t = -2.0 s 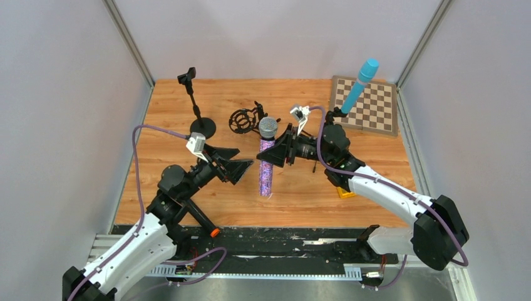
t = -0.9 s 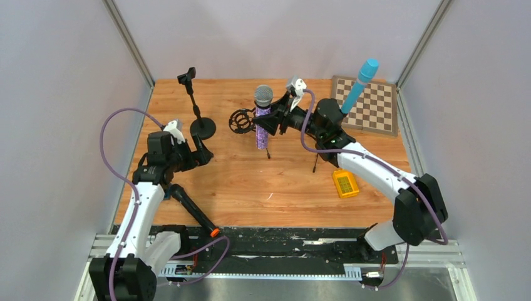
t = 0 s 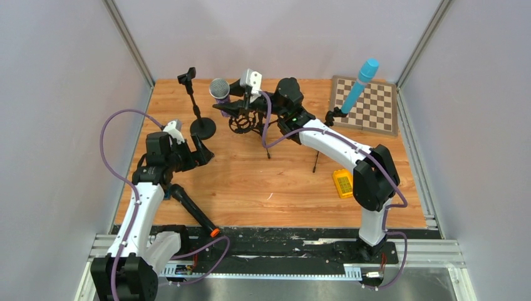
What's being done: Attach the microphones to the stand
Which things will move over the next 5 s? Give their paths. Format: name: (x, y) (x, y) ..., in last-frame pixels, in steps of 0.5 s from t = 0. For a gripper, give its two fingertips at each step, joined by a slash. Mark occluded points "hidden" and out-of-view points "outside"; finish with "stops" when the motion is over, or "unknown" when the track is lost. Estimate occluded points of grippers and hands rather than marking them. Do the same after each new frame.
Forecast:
purple glitter microphone: (222, 98) (226, 98) (230, 100) (234, 103) (237, 106) (239, 108) (240, 109) (240, 111) (241, 112) (244, 118) (246, 120)
robot's right gripper: (215, 102)/(218, 90) (220, 103)/(224, 92) (223, 104)/(227, 94) (227, 108)/(231, 97) (230, 109)/(234, 99) (231, 113)/(236, 103) (233, 112)/(237, 102) (234, 116)/(239, 106) (236, 116)/(240, 108) (239, 119)/(251, 101) (256, 112)/(270, 95)

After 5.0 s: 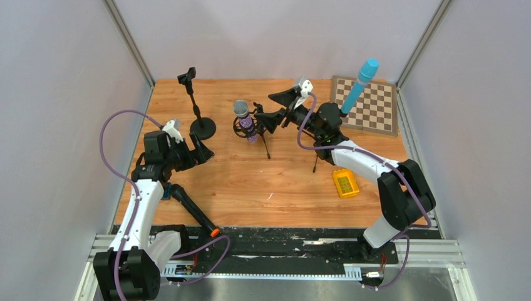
purple glitter microphone: (246, 120) (246, 120) (246, 120) (246, 120) (244, 119) (247, 113) (253, 103) stops
black tripod stand with shock mount: (256, 128) (256, 128) (256, 128) (256, 128) (255, 127) (257, 121) (263, 111) stops
robot's left gripper: (194, 160)/(212, 153) (194, 158)/(212, 152) (188, 149)/(208, 149) (187, 148)/(208, 148) (187, 148)/(208, 148) (187, 148)/(208, 148) (187, 148)/(208, 148) (187, 148)/(208, 148) (186, 148)/(207, 148) (183, 152)/(203, 148) (179, 142)/(200, 135)
robot's right gripper: (255, 113)/(269, 95) (270, 103)/(286, 102) (263, 116)/(276, 121) (254, 120)/(262, 125) (253, 120)/(255, 121) (256, 115)/(258, 116) (264, 102)/(266, 104) (263, 102)/(273, 108) (264, 106)/(277, 108) (262, 131)/(281, 127) (270, 153)/(290, 148)

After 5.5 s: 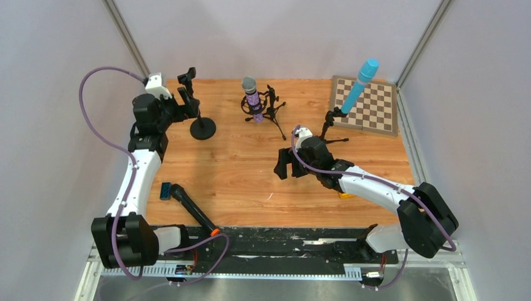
black round-base microphone stand: (197, 105) (199, 106) (201, 108) (203, 110) (210, 130) (225, 148) (250, 151) (268, 147) (273, 146) stops
robot's left gripper: (176, 104)/(197, 100) (177, 82)/(198, 83) (186, 82)/(198, 83) (190, 86)/(203, 89) (199, 105)/(212, 110) (217, 123)/(228, 131) (252, 126)/(259, 137) (275, 116)/(280, 128) (281, 120)/(285, 132) (276, 112)/(285, 133) (245, 117)/(263, 134)
robot's right gripper: (275, 170)/(293, 165) (274, 170)/(292, 165) (273, 172)/(291, 166) (273, 171)/(291, 166) (275, 166)/(294, 160) (287, 161)/(306, 157) (301, 159)/(320, 158) (307, 160)/(326, 160) stops

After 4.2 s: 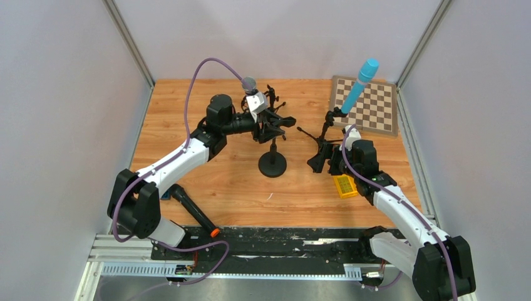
black microphone with orange end: (195, 210) (195, 210) (195, 210) (195, 210) (195, 210) (195, 210) (199, 207) (214, 195) (229, 185) (232, 187) (228, 193)
robot's left gripper: (281, 119)/(285, 132) (267, 111)/(279, 133) (229, 136)/(249, 146) (196, 181)/(218, 174) (180, 201)/(201, 187) (177, 207)/(196, 190) (187, 210)/(204, 196) (200, 199)/(209, 193) (225, 185)/(234, 181) (232, 184)/(241, 184) (219, 190)/(235, 191)

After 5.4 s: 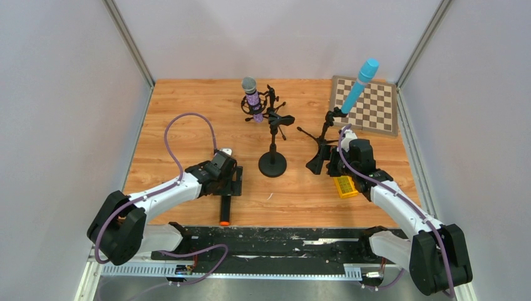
black microphone with orange end: (227, 193) (227, 193) (225, 193) (228, 190) (240, 174) (260, 161) (277, 157) (280, 159) (279, 160) (279, 158) (291, 152)
robot's left gripper: (216, 190)/(238, 191) (215, 201)/(236, 201) (219, 201)/(229, 201) (224, 198)/(233, 199) (235, 181)/(242, 183) (255, 172)/(259, 178) (277, 166)/(279, 174) (282, 168)/(283, 177) (283, 169)/(283, 177) (269, 157)/(275, 172) (244, 151)/(262, 154)
robot's right gripper: (307, 164)/(326, 165) (307, 164)/(326, 165) (307, 164)/(326, 165) (307, 164)/(325, 165) (305, 163)/(321, 159) (301, 161)/(309, 147) (282, 167)/(283, 149) (273, 165)/(271, 149) (272, 159)/(271, 153) (269, 157)/(271, 152) (282, 147)/(285, 143)

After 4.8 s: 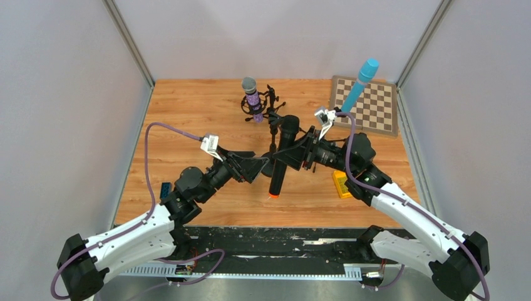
black round-base microphone stand: (274, 146) (274, 146) (274, 146) (274, 146) (274, 146) (274, 146) (274, 146) (274, 147) (275, 153) (276, 165) (277, 174)
black microphone with orange end: (283, 155) (303, 146) (311, 145) (311, 146) (311, 145) (311, 145) (311, 145) (311, 146) (313, 143) (316, 140) (318, 138)
robot's left gripper: (254, 152)/(267, 157) (242, 142)/(264, 152) (241, 125)/(257, 146) (262, 111)/(270, 135) (273, 113)/(277, 136) (277, 108)/(281, 131) (279, 113)/(281, 132) (277, 119)/(279, 130) (276, 125)/(277, 136) (275, 133)/(277, 144) (276, 146)/(278, 158)
robot's right gripper: (274, 153)/(277, 149) (293, 143)/(296, 139) (302, 143)/(305, 138) (303, 143)/(306, 138) (304, 141)/(306, 136) (304, 143)/(306, 138) (304, 143)/(306, 138) (304, 143)/(306, 139) (304, 142)/(306, 137) (307, 137)/(310, 132) (309, 135)/(312, 130)

